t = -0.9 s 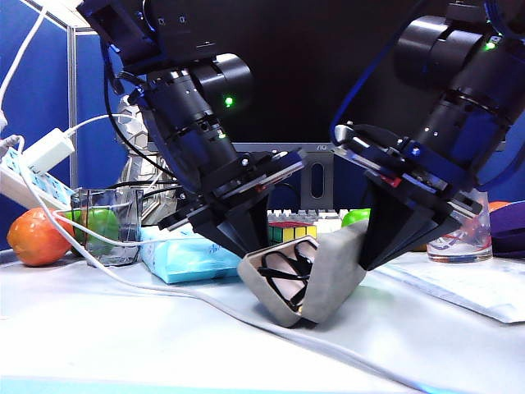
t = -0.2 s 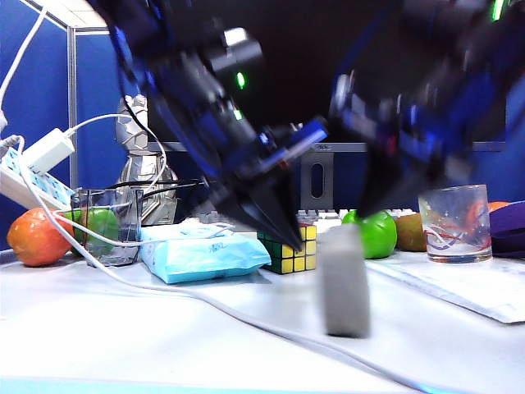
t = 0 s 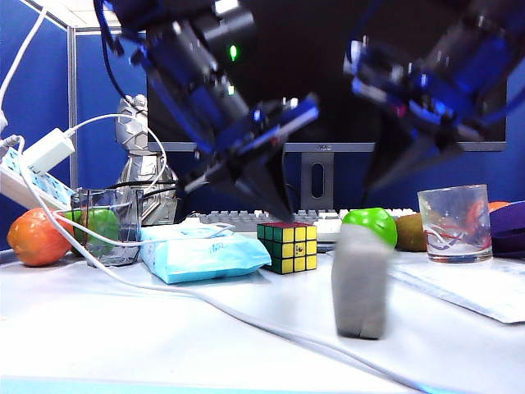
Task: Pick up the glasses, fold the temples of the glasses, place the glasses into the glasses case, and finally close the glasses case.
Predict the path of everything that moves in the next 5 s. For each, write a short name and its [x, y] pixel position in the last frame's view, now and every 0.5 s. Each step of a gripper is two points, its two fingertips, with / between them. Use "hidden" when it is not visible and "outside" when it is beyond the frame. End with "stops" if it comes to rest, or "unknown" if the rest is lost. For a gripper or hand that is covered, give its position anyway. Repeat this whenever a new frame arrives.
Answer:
gray glasses case: [362, 282] [356, 283] [369, 282] [376, 280] [362, 277] [359, 280] [333, 288] [320, 291] stops
robot's left gripper: [291, 226]/[295, 225] [292, 216]/[295, 215] [289, 219]/[292, 218] [303, 212]/[306, 210] [310, 206]/[313, 204] [292, 214]/[296, 212] [281, 150]/[284, 148] outside outside [36, 29]/[38, 25] outside
robot's right gripper: [366, 188]/[366, 188] [332, 216]/[332, 216] [352, 237]/[352, 237] [400, 212]/[400, 212] [394, 246]/[394, 246] [372, 260]/[372, 260] [360, 199]/[360, 199] outside outside outside outside

